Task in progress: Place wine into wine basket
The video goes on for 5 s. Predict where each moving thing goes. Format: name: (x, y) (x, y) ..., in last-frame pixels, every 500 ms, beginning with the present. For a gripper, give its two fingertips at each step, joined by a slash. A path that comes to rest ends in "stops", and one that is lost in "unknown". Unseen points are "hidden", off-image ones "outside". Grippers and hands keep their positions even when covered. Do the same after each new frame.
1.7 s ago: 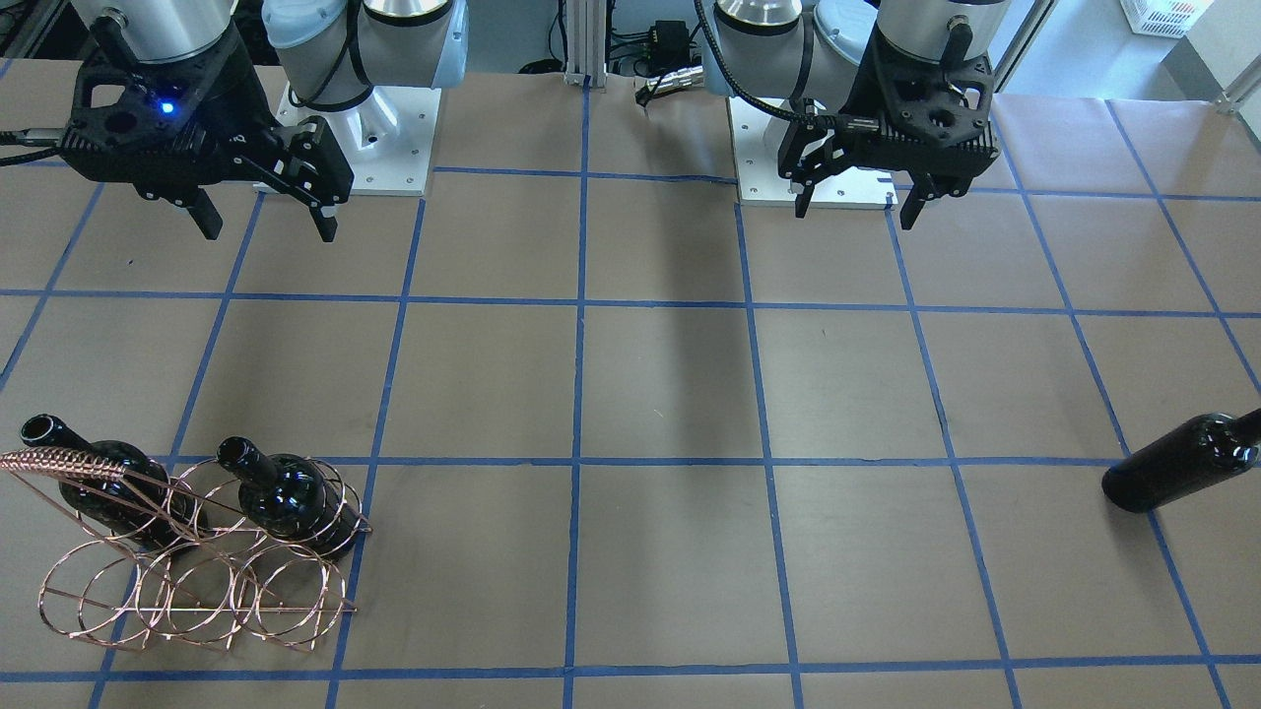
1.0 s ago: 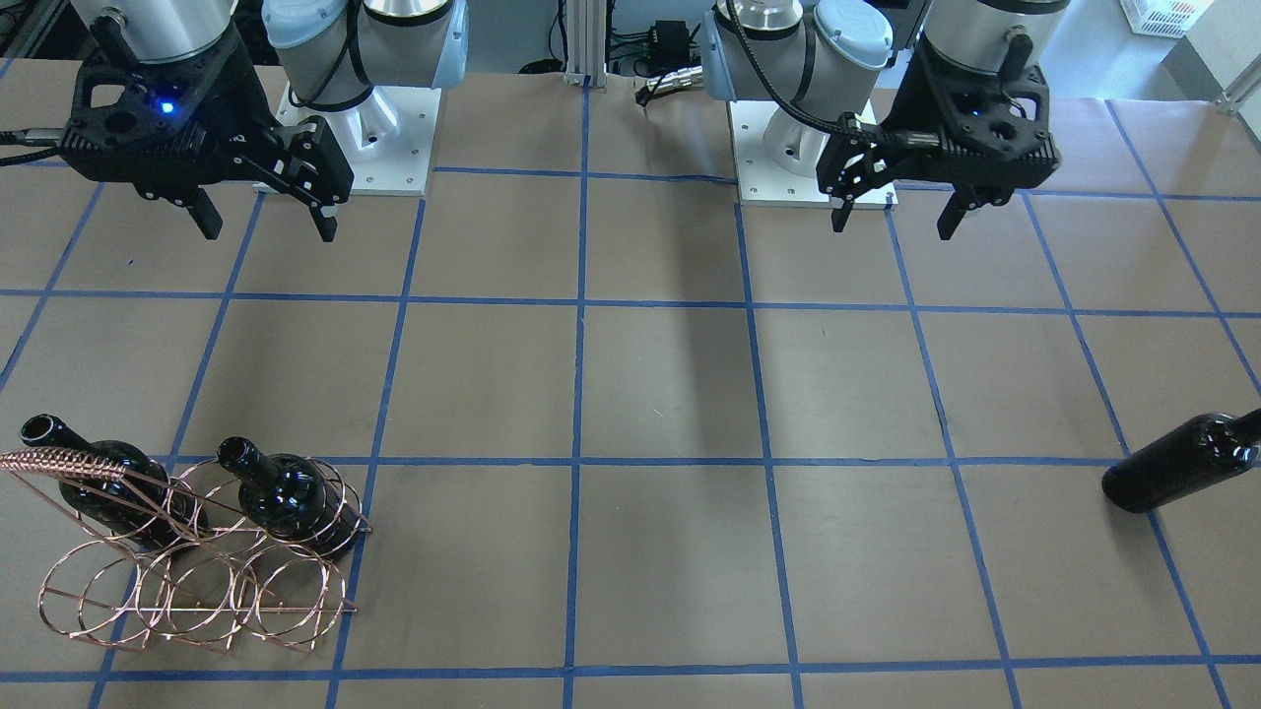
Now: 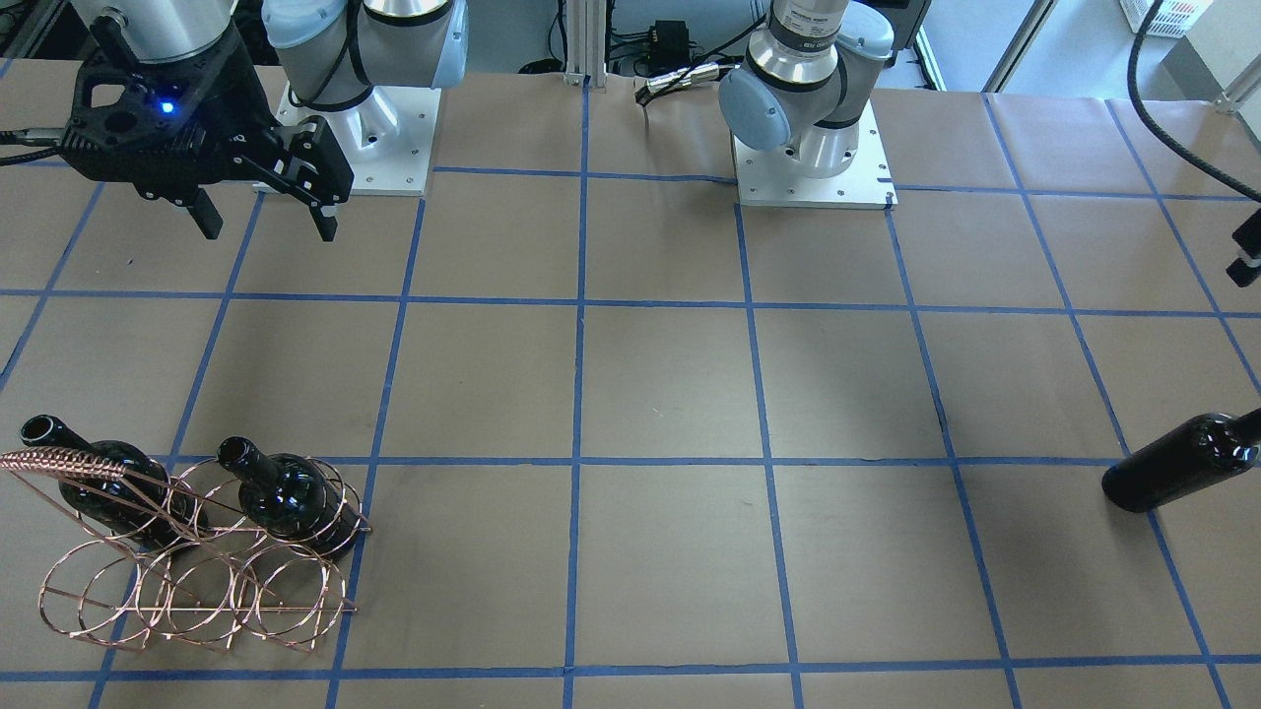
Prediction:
robot's left gripper: outside/(1235, 282) outside outside outside outside/(1242, 426) outside/(1242, 429) outside/(1238, 431) outside/(1234, 430) outside/(1237, 432) outside/(1239, 427) outside/(1238, 419)

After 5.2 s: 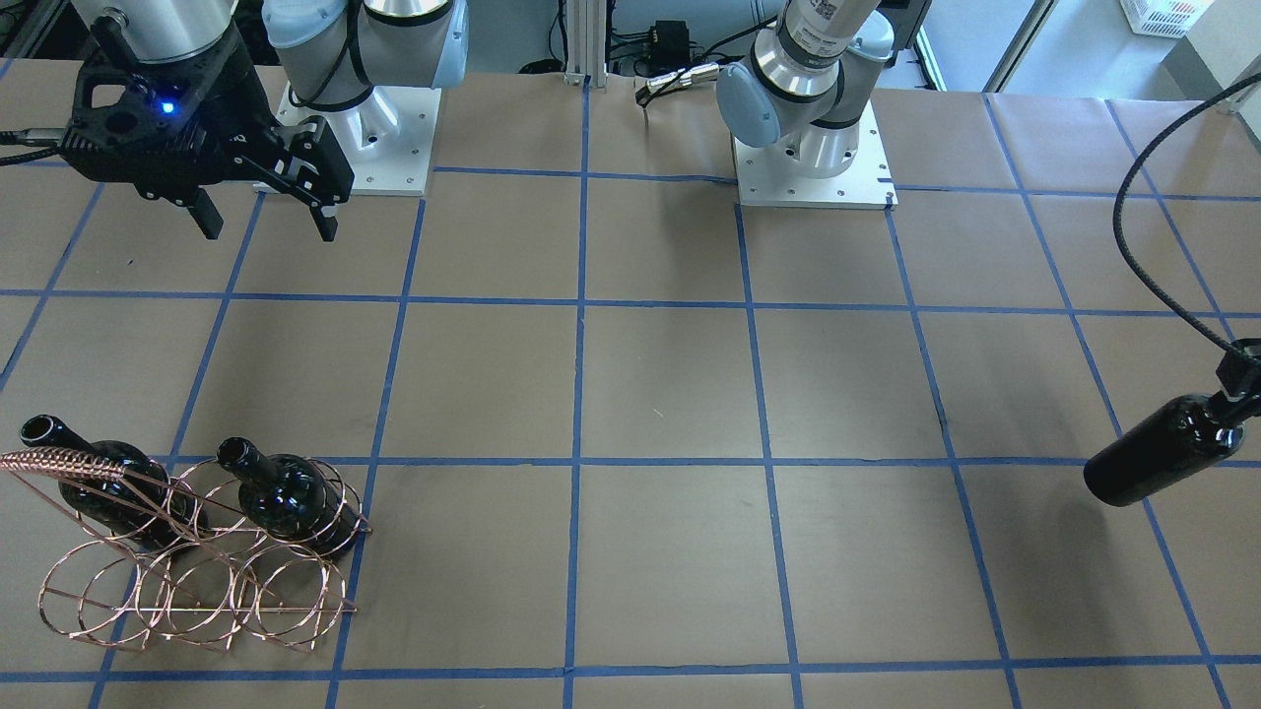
dark wine bottle: (1170, 445) (1031, 426) (864, 382) (751, 353) (710, 345) (699, 352) (698, 356) (696, 356) stops
robot's left gripper: (1244, 409)/(1214, 410) (1109, 386)/(1078, 387) (923, 340)/(890, 340) (767, 291)/(737, 291) (732, 289)/(703, 290) (729, 314)/(700, 315) (727, 318)/(699, 320) (725, 320)/(697, 322) (723, 321)/(695, 322) (731, 320)/(692, 323) (735, 319)/(692, 322)

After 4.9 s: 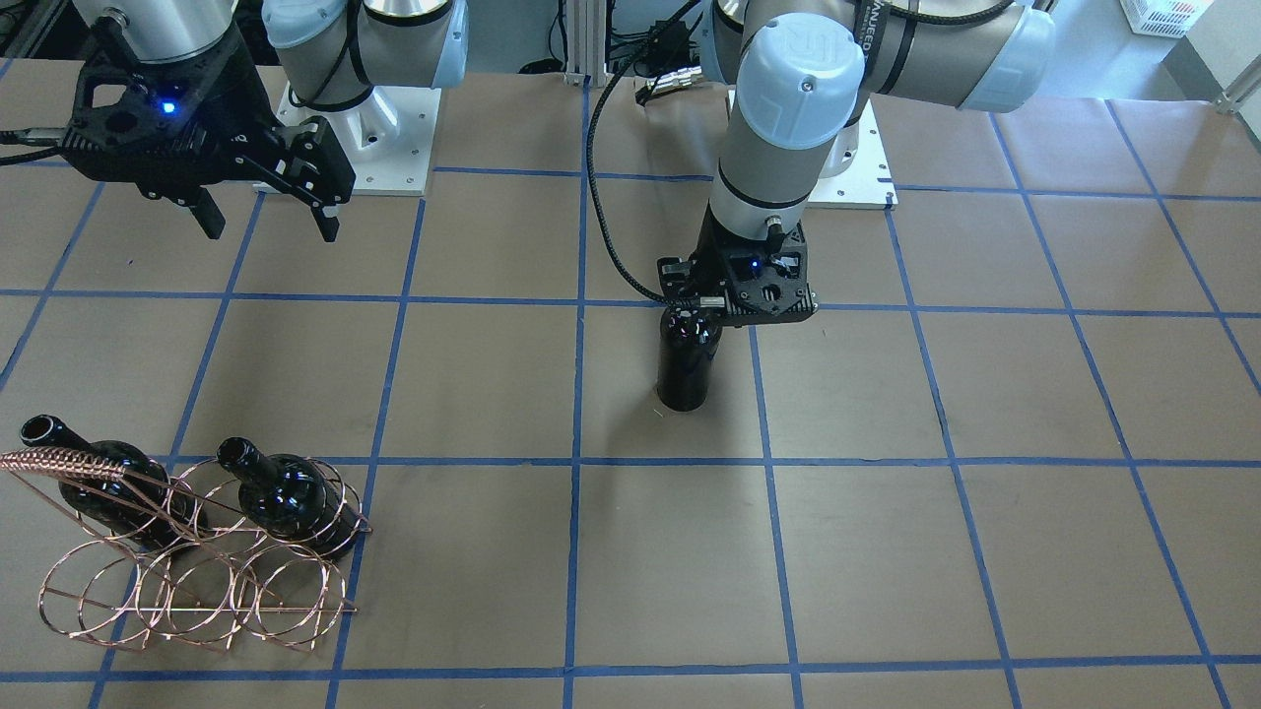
robot's left gripper: (734, 319)/(692, 322) (779, 309)/(725, 314) (958, 267)/(888, 274) (1011, 180)/(922, 189) (1032, 205)/(944, 219) (1056, 208)/(972, 226) (1069, 205)/(985, 224) stops
robot's right gripper: (327, 235)/(219, 231) (333, 236)/(224, 236) (371, 245)/(261, 249) (528, 298)/(424, 297) (651, 314)/(555, 308) (716, 306)/(629, 295) (739, 292)/(657, 284) (730, 298)/(658, 292) (715, 306)/(687, 304) stops

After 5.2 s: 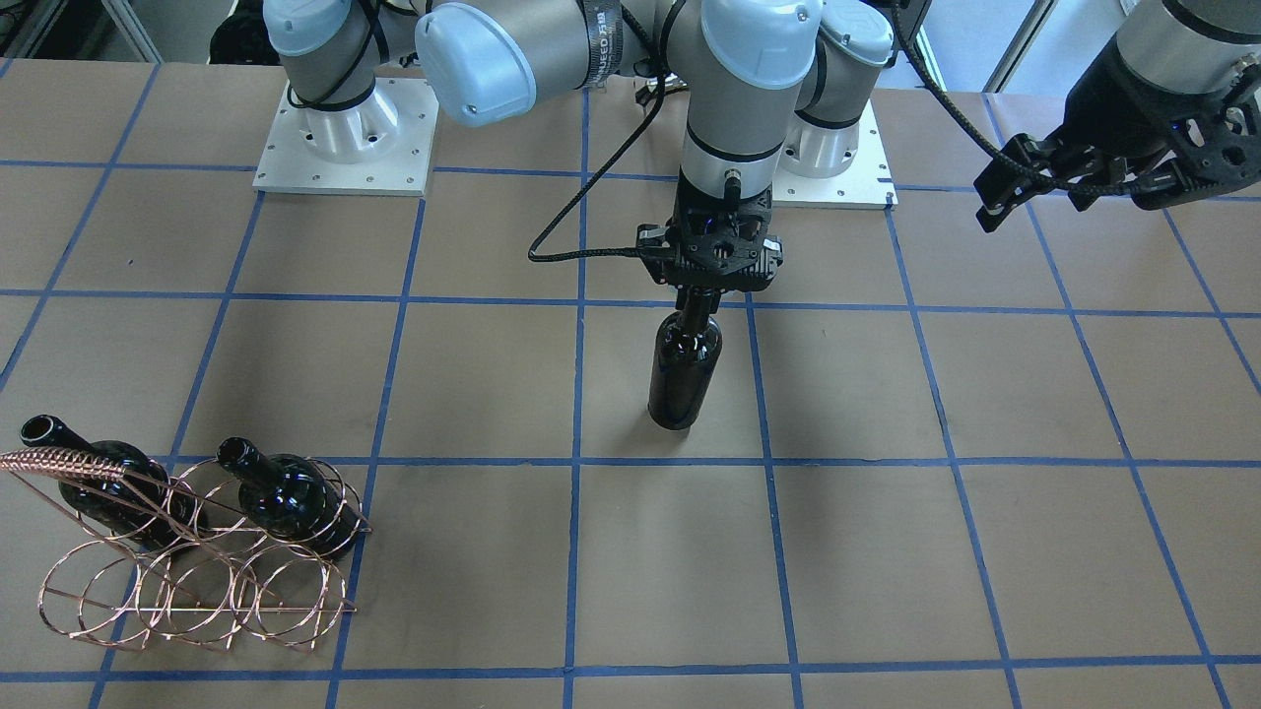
dark wine bottle: (686, 364) (595, 352) (504, 339) (414, 326) (305, 335) (233, 365) (172, 399) (146, 424) (154, 441) (163, 457) (173, 473)
robot's left gripper: (1071, 205)/(987, 225) (1074, 204)/(989, 224) (1074, 203)/(990, 224) (1074, 203)/(990, 224) (1074, 203)/(989, 224) (1074, 203)/(989, 223) (1073, 203)/(988, 223) (1047, 202)/(965, 224) (1012, 205)/(931, 229) (923, 205)/(836, 226) (915, 249)/(817, 265)
robot's right gripper: (707, 308)/(679, 305) (687, 308)/(658, 304) (573, 287)/(541, 282) (424, 251)/(388, 246) (306, 259)/(266, 256) (183, 264)/(140, 262) (106, 302)/(62, 299) (100, 357)/(57, 355) (109, 383)/(67, 382) (116, 395)/(75, 394) (126, 418)/(86, 419)

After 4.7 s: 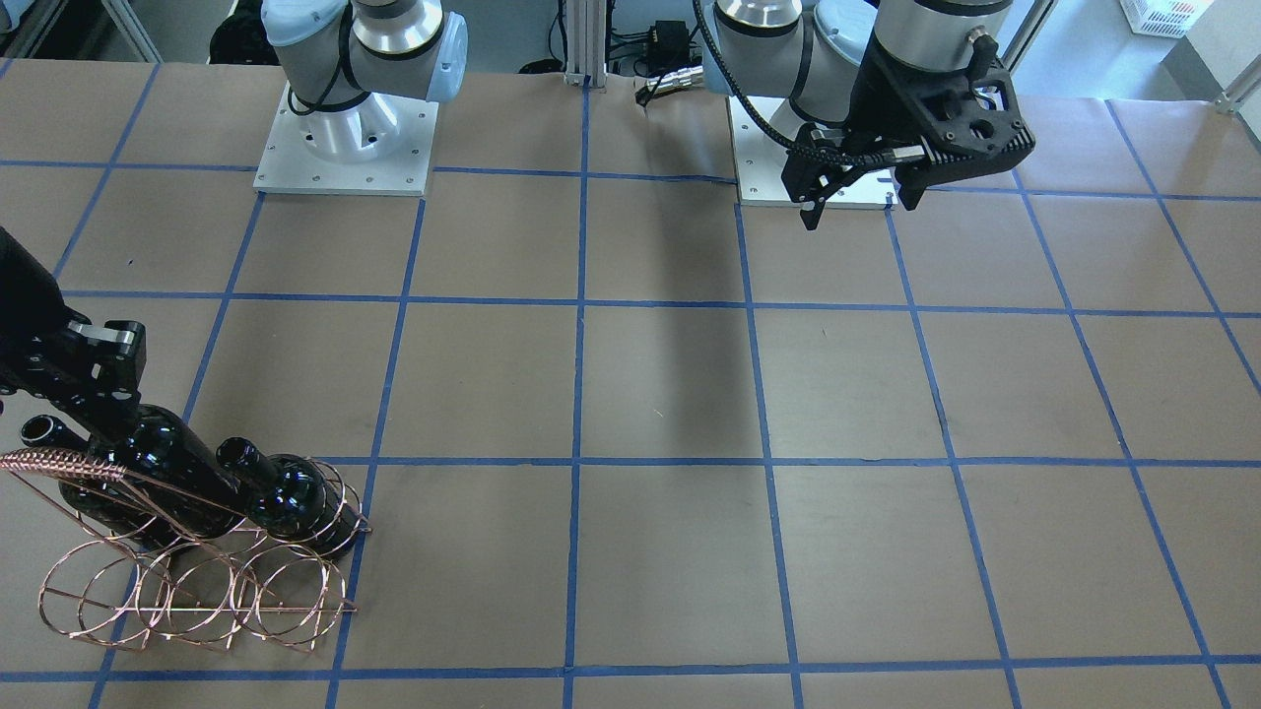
dark wine bottle: (166, 463) (177, 478) (186, 489) stops
robot's left gripper: (905, 208)/(815, 226) (916, 268)/(815, 279) (931, 274)/(831, 275) (955, 240)/(856, 245) (967, 236)/(867, 243) stops
robot's right gripper: (118, 401)/(77, 401) (134, 428)/(94, 428) (149, 441)/(111, 442) (162, 446)/(124, 448) (176, 442)/(101, 445) (186, 397)/(69, 402) (231, 251)/(110, 253) (341, 166)/(225, 165) (365, 175)/(260, 178) (280, 177)/(162, 171) (324, 173)/(209, 167)

